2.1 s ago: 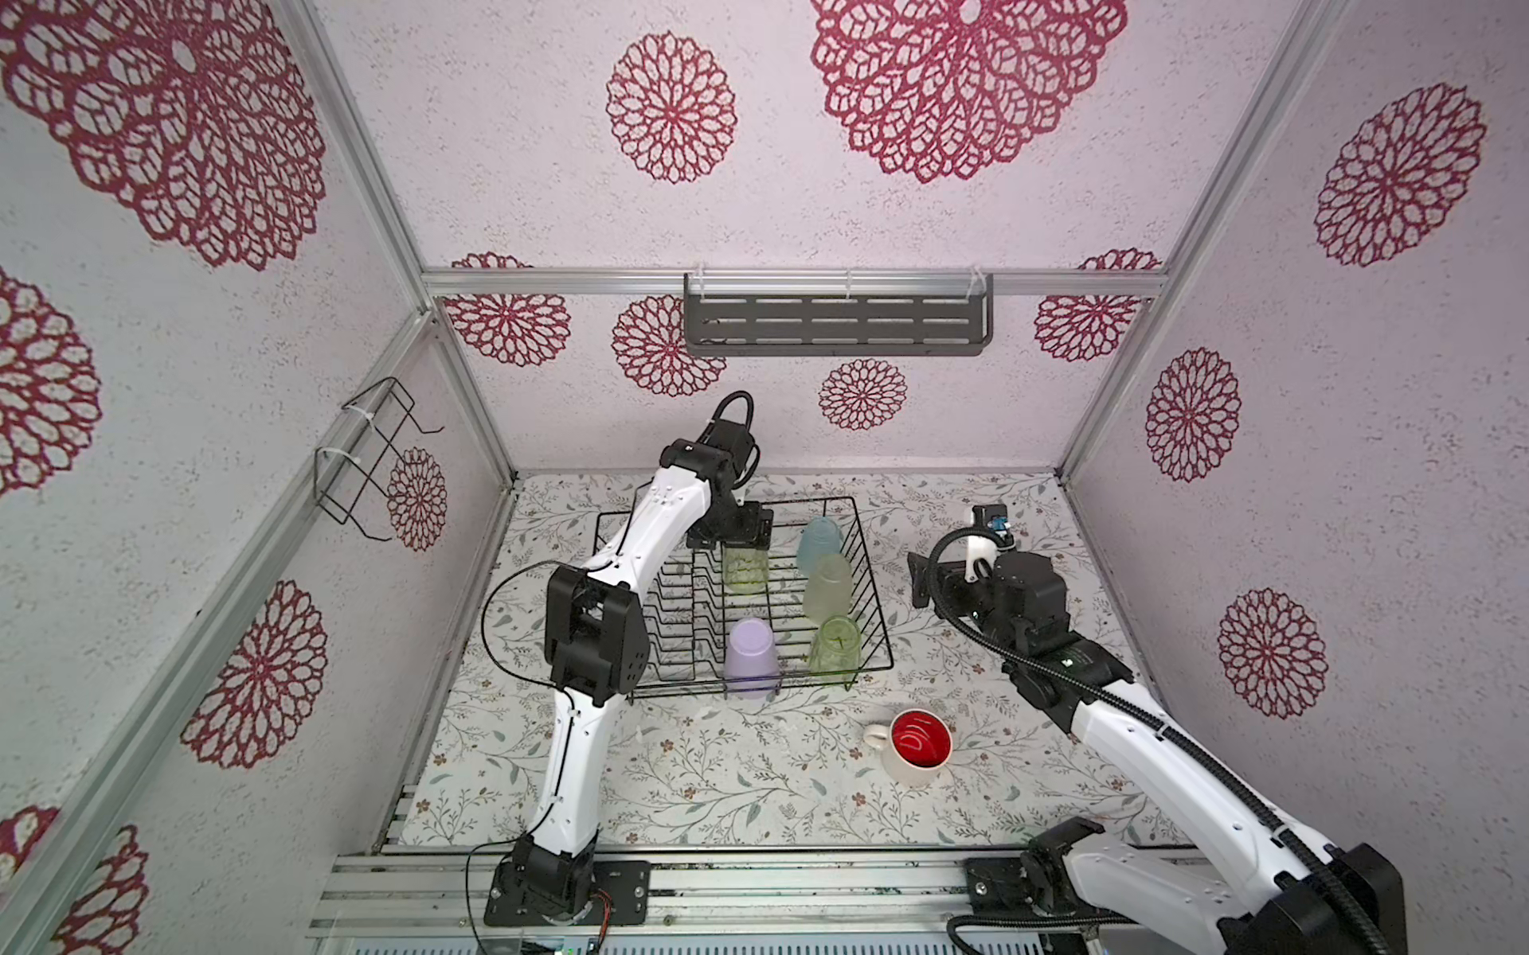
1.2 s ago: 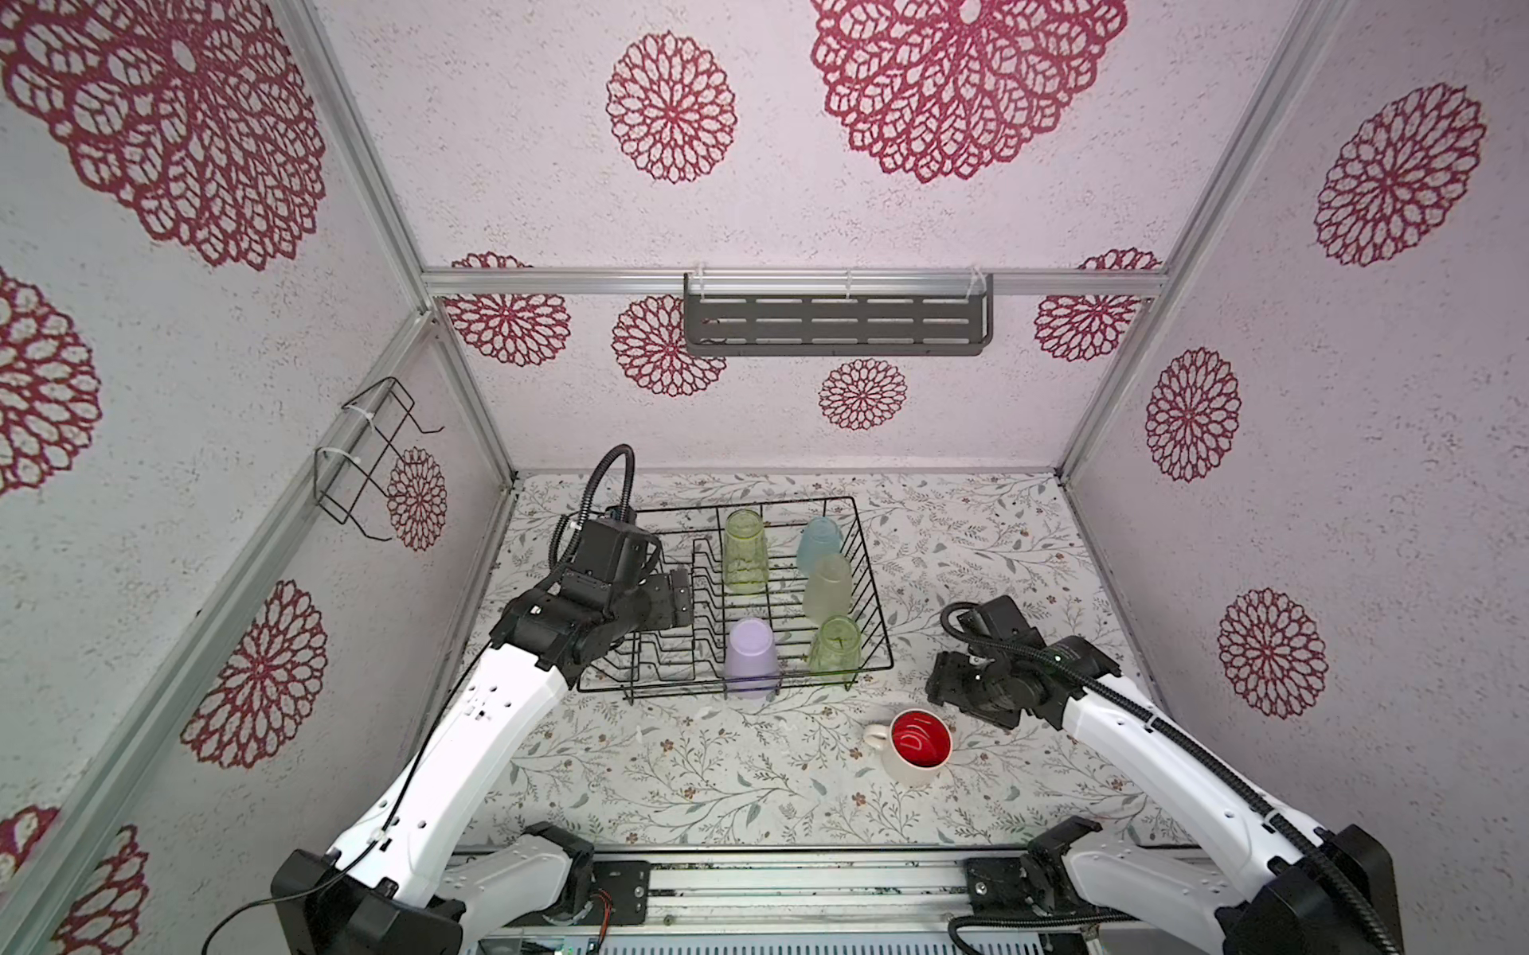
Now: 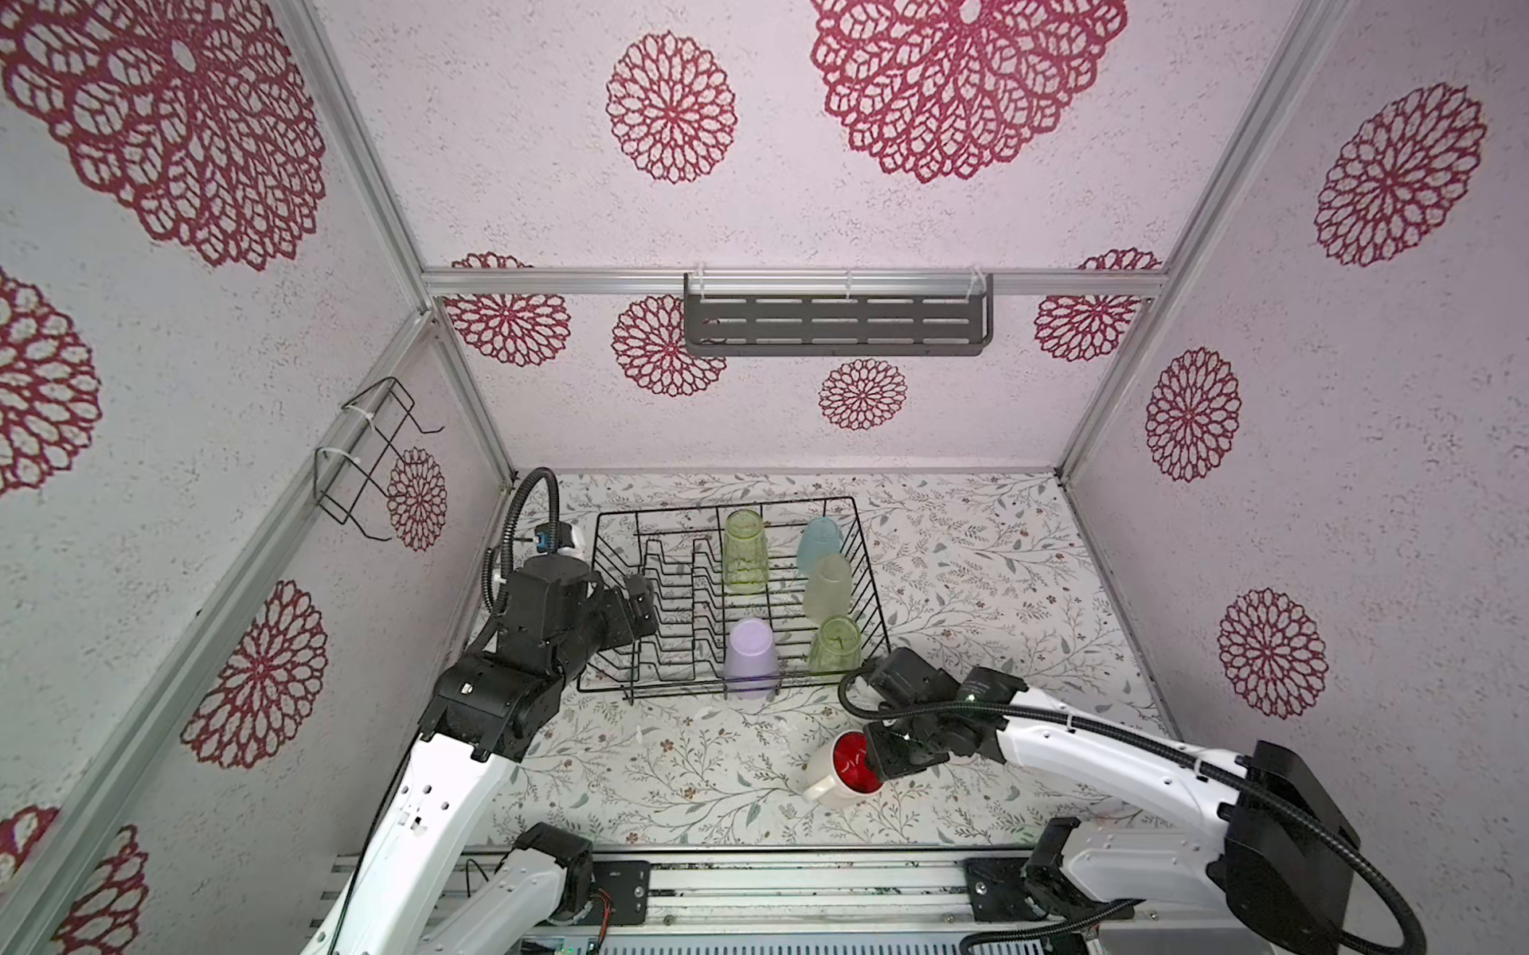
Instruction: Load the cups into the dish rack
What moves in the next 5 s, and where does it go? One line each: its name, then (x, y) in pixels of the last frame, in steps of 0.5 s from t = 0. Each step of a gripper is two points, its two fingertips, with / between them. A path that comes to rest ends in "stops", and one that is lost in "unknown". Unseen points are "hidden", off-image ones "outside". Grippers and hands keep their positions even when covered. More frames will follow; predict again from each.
white mug with red interior: (851, 769) (820, 685) (812, 622) (806, 618) (811, 623) (808, 619) (798, 616) (786, 614) (796, 606) (798, 602) (786, 590)
robot's left gripper: (580, 602)/(648, 584) (623, 599)/(681, 582) (732, 583)/(758, 555) (775, 606)/(791, 589) (777, 613)/(794, 598) (784, 611)/(801, 592) (803, 614)/(815, 598) (805, 614)/(817, 596) (806, 609)/(820, 591) (809, 605)/(821, 587) (792, 595)/(808, 572)
robot's right gripper: (868, 765)/(873, 764) (833, 678)/(837, 676) (840, 589)/(845, 585) (825, 592)/(830, 586) (831, 590)/(835, 584) (827, 588)/(831, 581) (812, 574)/(815, 567) (796, 575)/(798, 568) (808, 568)/(811, 562) (812, 565)/(814, 559) (814, 563)/(837, 526)

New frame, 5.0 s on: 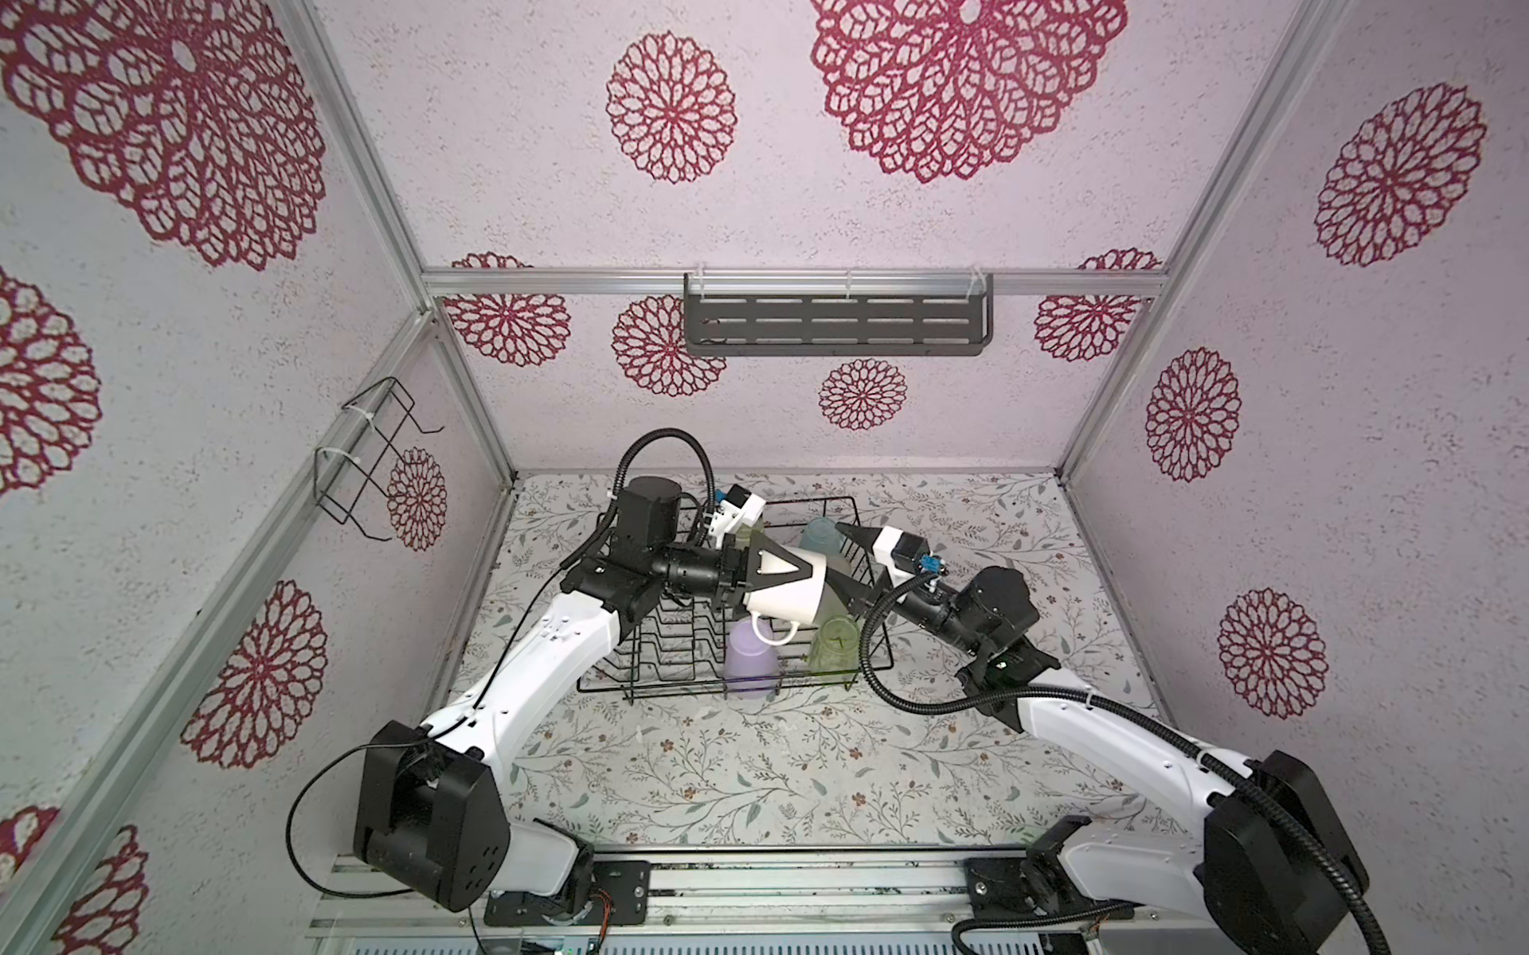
white mug with red interior: (786, 590) (753, 578) (728, 584) (737, 600) stops
robot's left gripper: (792, 595)/(808, 572) (743, 579)/(782, 560) (704, 576)/(757, 577) (712, 583)/(765, 595) (721, 595)/(772, 610) (722, 604)/(772, 618) (727, 604)/(777, 618) (727, 604)/(776, 617) (725, 602)/(777, 616) (724, 592)/(776, 605) (705, 549)/(764, 560)
robot's right gripper: (814, 563)/(837, 526) (864, 558)/(907, 525) (890, 565)/(937, 539) (903, 565)/(952, 542) (903, 572)/(953, 550) (904, 572)/(954, 550) (906, 573)/(955, 550) (906, 573)/(955, 550) (904, 575)/(955, 551) (902, 576)/(952, 552) (885, 585)/(931, 565)

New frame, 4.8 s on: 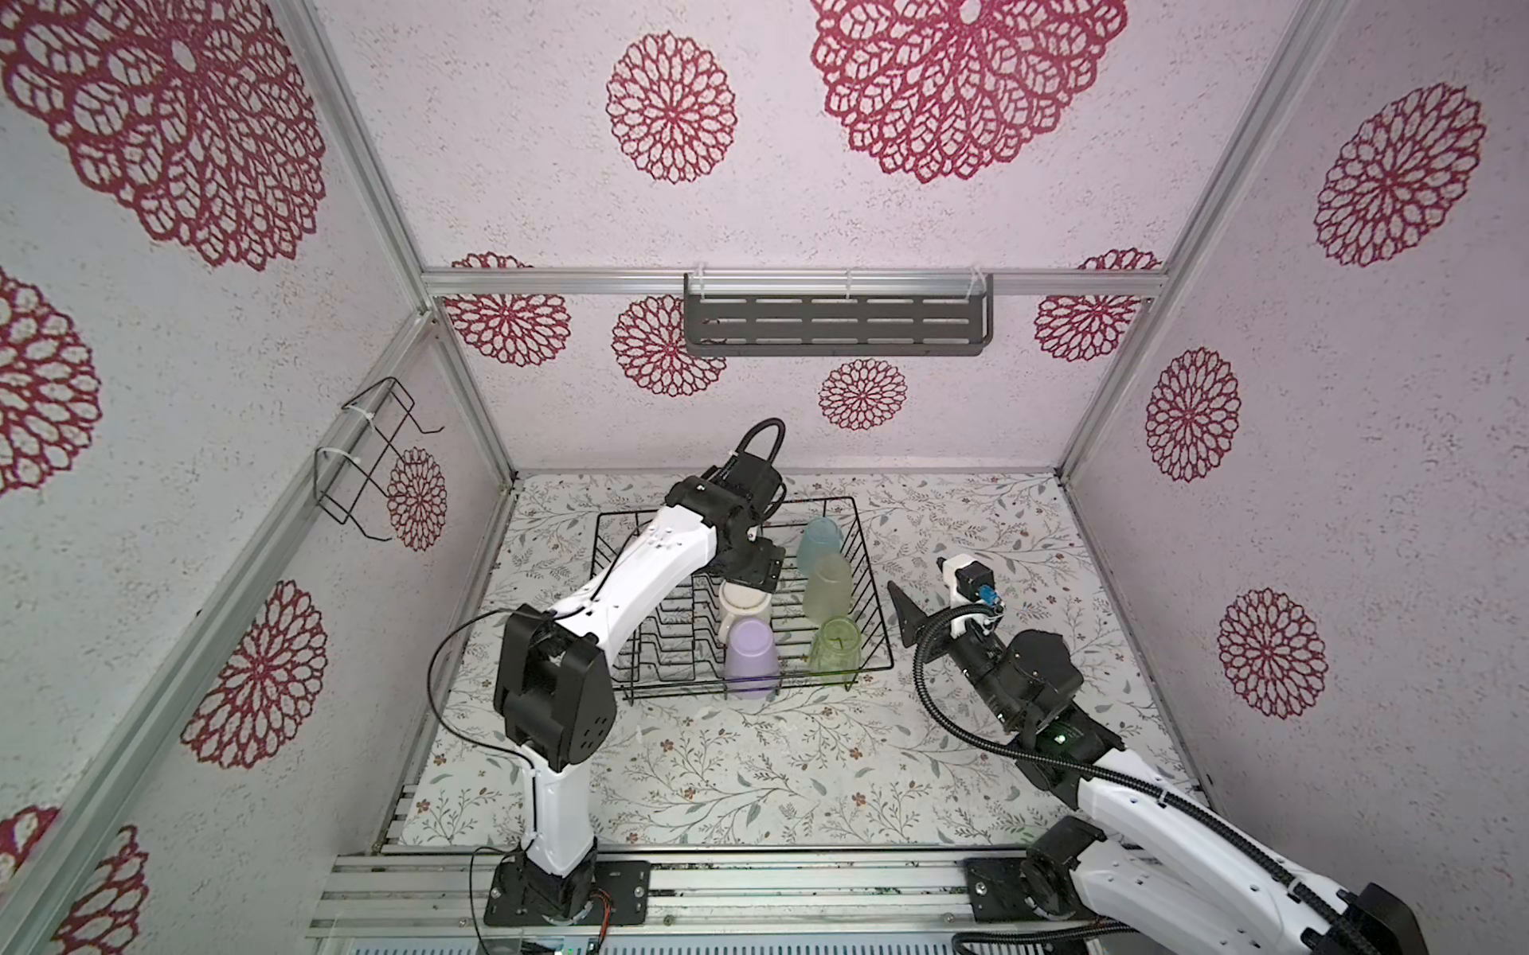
white mug with red interior: (745, 609) (743, 604) (743, 604) (743, 604) (755, 604) (785, 604) (815, 604) stops
black wire dish rack: (736, 599) (736, 599) (736, 599) (736, 599) (746, 599) (772, 599) (798, 599) stops
green translucent cup: hidden (741, 540) (741, 540) (741, 540) (752, 540) (780, 540) (807, 540) stops
lavender cup: (750, 657) (750, 657) (750, 657) (750, 657) (760, 657) (785, 658) (810, 659) stops
blue translucent cup: (819, 547) (819, 547) (819, 547) (819, 547) (831, 548) (858, 552) (886, 556) stops
pale frosted cup: (827, 590) (827, 590) (827, 590) (827, 590) (838, 591) (866, 595) (894, 599) stops
green translucent cup: (834, 649) (834, 649) (834, 649) (834, 649) (844, 651) (870, 656) (896, 661) stops
robot's left gripper: (711, 566)/(767, 579) (678, 551)/(743, 556) (537, 629)/(605, 599) (523, 645)/(588, 610) (543, 645)/(605, 611) (563, 645)/(621, 612) (569, 626)/(626, 596) (549, 613)/(612, 593) (543, 609)/(606, 597) (531, 600)/(592, 588) (534, 588)/(594, 578)
robot's right gripper: (890, 584)/(937, 562) (872, 561)/(918, 547) (873, 575)/(898, 572) (864, 595)/(880, 593) (873, 592)/(878, 591) (900, 593)/(905, 593) (936, 605)/(951, 607) (977, 566)/(1039, 589) (1004, 619)/(1070, 634) (982, 614)/(1045, 622) (987, 603)/(1049, 611)

